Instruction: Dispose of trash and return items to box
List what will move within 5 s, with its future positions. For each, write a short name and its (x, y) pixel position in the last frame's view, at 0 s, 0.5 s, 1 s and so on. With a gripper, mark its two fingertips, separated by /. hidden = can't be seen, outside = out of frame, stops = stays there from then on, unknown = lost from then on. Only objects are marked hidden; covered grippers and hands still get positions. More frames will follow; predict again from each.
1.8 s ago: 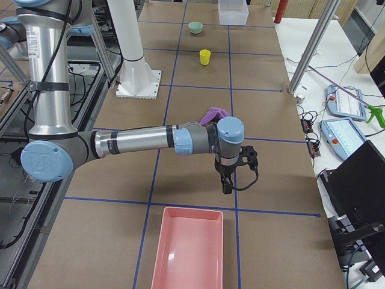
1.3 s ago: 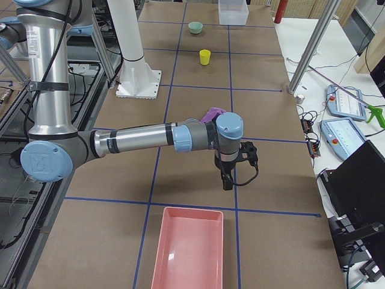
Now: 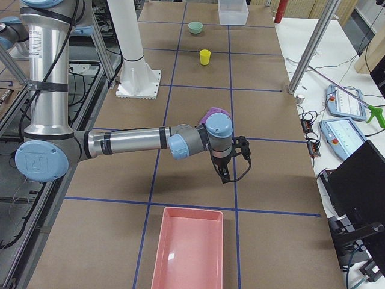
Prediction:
light green bowl: (196, 28) (196, 28) (196, 28) (196, 28) (197, 28) (203, 25) (214, 20) (222, 14) (228, 13) (233, 11) (234, 12)
robot's left gripper: outside (212, 1)/(209, 6) (208, 11)/(204, 16) (205, 16)/(202, 20) (203, 20)/(203, 21) (203, 21)/(203, 21) (217, 15)/(217, 15) (229, 2)/(229, 2) outside (240, 0)/(240, 0) (238, 5)/(238, 5)
robot's right gripper: (219, 162)/(225, 181) (214, 153)/(218, 171) stops

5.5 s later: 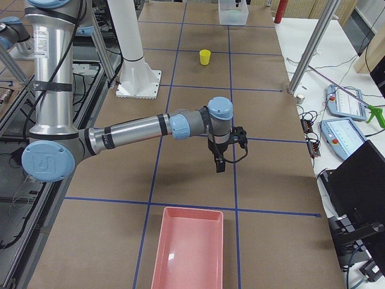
yellow cup: (205, 57) (205, 57) (205, 57) (205, 57) (205, 57) (204, 58) (204, 58) (207, 55) (219, 39) (232, 11) (232, 4)
robot's left gripper: outside/(241, 4) outside (227, 14)/(224, 18) (217, 29)/(213, 33) (215, 37)/(211, 42) (214, 44)/(210, 48) (209, 50)/(206, 54) (209, 52)/(208, 52) (223, 33)/(223, 34) (236, 3)/(236, 3) outside
robot's right gripper: (215, 155)/(219, 172) (221, 147)/(226, 164) (222, 144)/(226, 160) (221, 145)/(226, 161) (221, 146)/(226, 163) (221, 147)/(226, 164) (221, 148)/(226, 164) (222, 148)/(226, 164) (222, 146)/(227, 163) (223, 143)/(228, 159) (223, 143)/(228, 159)

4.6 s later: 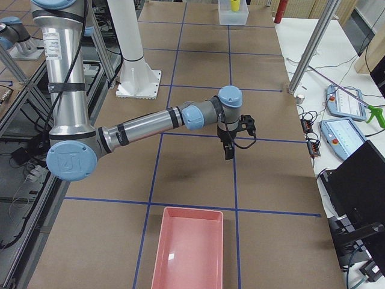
yellow cup: (235, 4) (231, 4) (227, 3) (226, 4) stops
robot's right gripper: (223, 143)/(228, 159) (223, 143)/(228, 159) (224, 142)/(228, 158) (223, 142)/(228, 158) (223, 142)/(228, 158) (223, 141)/(228, 157) (225, 137)/(229, 153) (224, 115)/(226, 128) (220, 104)/(220, 115) (218, 109)/(218, 117) (221, 114)/(221, 114)

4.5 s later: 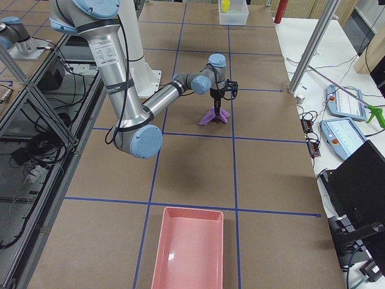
purple cloth: (214, 116) (219, 119) (225, 121) (229, 138) (225, 169) (207, 199) (189, 229) (188, 236) (191, 238) stops
robot's right gripper: (218, 109)/(218, 117) (221, 114)/(221, 115) (227, 111)/(227, 112) (236, 125)/(237, 126) (236, 167)/(237, 168) (207, 216)/(207, 217) (196, 225)/(196, 226) (202, 223)/(203, 232) (219, 203)/(223, 226) (230, 188)/(231, 211) (228, 182)/(230, 204)

